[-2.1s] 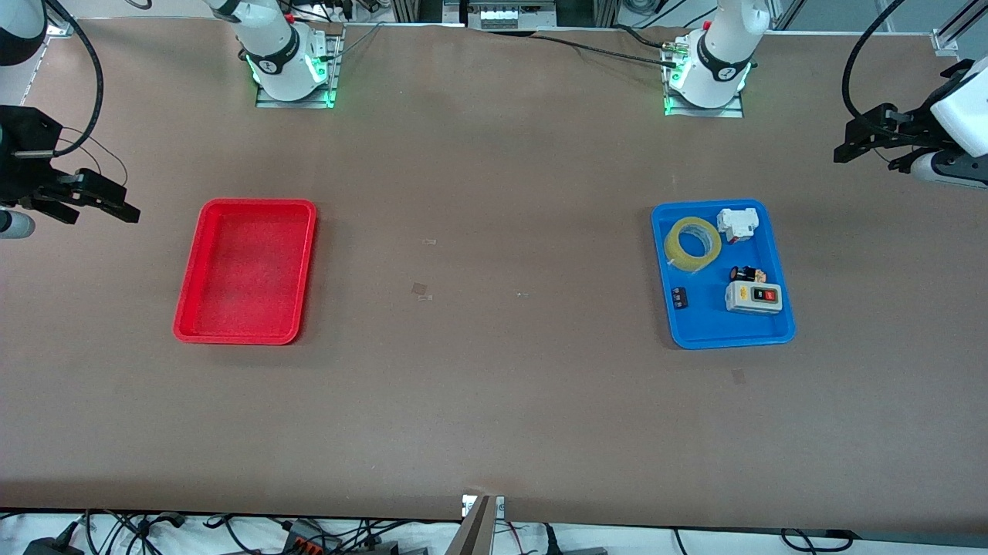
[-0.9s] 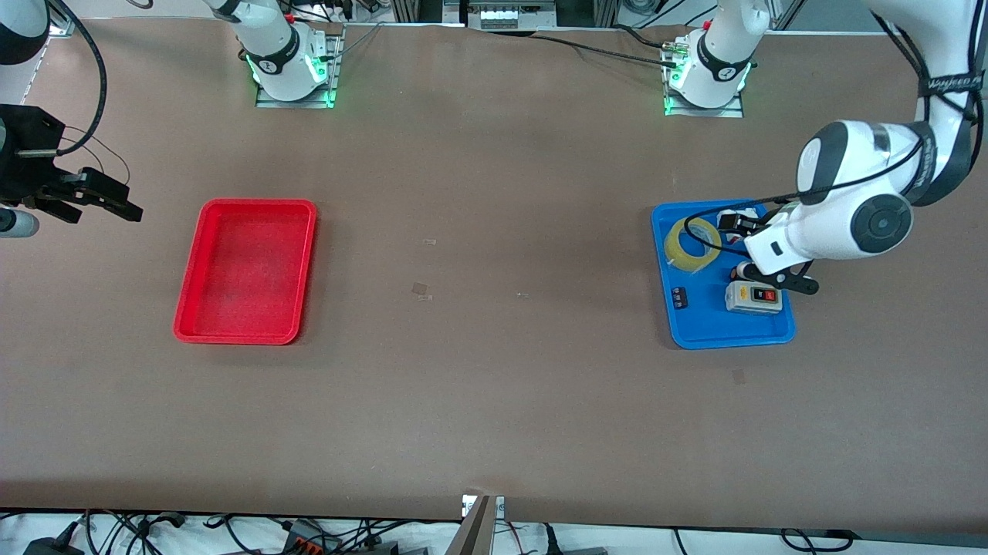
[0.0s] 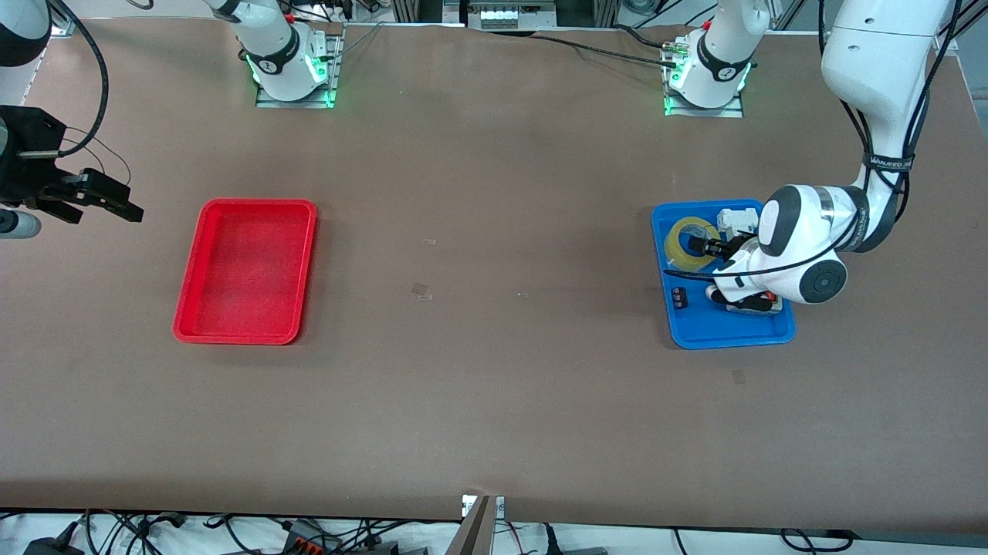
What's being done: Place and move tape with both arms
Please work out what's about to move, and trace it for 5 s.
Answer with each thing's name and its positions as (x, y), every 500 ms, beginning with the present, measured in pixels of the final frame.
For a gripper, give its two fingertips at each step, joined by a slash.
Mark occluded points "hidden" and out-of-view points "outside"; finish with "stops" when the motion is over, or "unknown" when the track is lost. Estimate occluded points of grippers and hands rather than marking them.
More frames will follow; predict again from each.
yellow tape roll: (692, 244) (691, 245) (683, 251) (619, 265) (488, 282) (455, 271) (455, 271) (455, 271) (455, 271) (455, 271) (392, 274)
robot's left gripper: (694, 241)/(731, 248) (706, 246)/(719, 248) (714, 251)/(724, 252) (638, 246)/(648, 245) (501, 268)/(507, 265) (476, 268)/(504, 254) (566, 288)/(608, 267) (689, 262)/(738, 251) (796, 199)/(853, 197) (852, 184)/(917, 192) (868, 185)/(938, 193)
robot's right gripper: (71, 213)/(130, 213) (71, 213)/(130, 214) (71, 213)/(131, 214) (74, 214)/(134, 214) (99, 226)/(156, 224) (120, 234)/(176, 230) (226, 259)/(277, 248) (370, 273)/(415, 269) (410, 271)/(451, 271) (412, 272)/(450, 272) (428, 273)/(439, 272)

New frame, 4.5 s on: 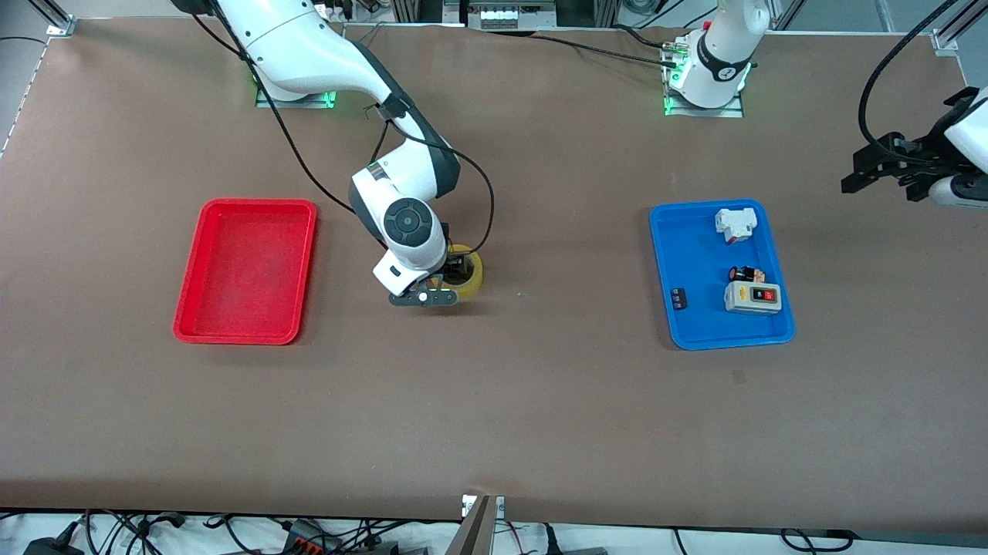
yellow tape roll: (455, 271) (392, 274) (328, 278) (264, 281) (259, 278) (254, 275) stops
robot's left gripper: (852, 184)/(917, 192) (868, 185)/(938, 193) (857, 175)/(926, 184) (856, 174)/(924, 182) (857, 171)/(925, 180) (849, 170)/(917, 180) stops
robot's right gripper: (412, 272)/(450, 272) (428, 273)/(439, 272) (373, 287)/(383, 288) (232, 275)/(242, 277) (210, 271)/(220, 273) (215, 267)/(231, 269) (149, 250)/(197, 256) (66, 229)/(128, 234) (59, 244)/(121, 248) (79, 218)/(139, 220) (84, 199)/(142, 201)

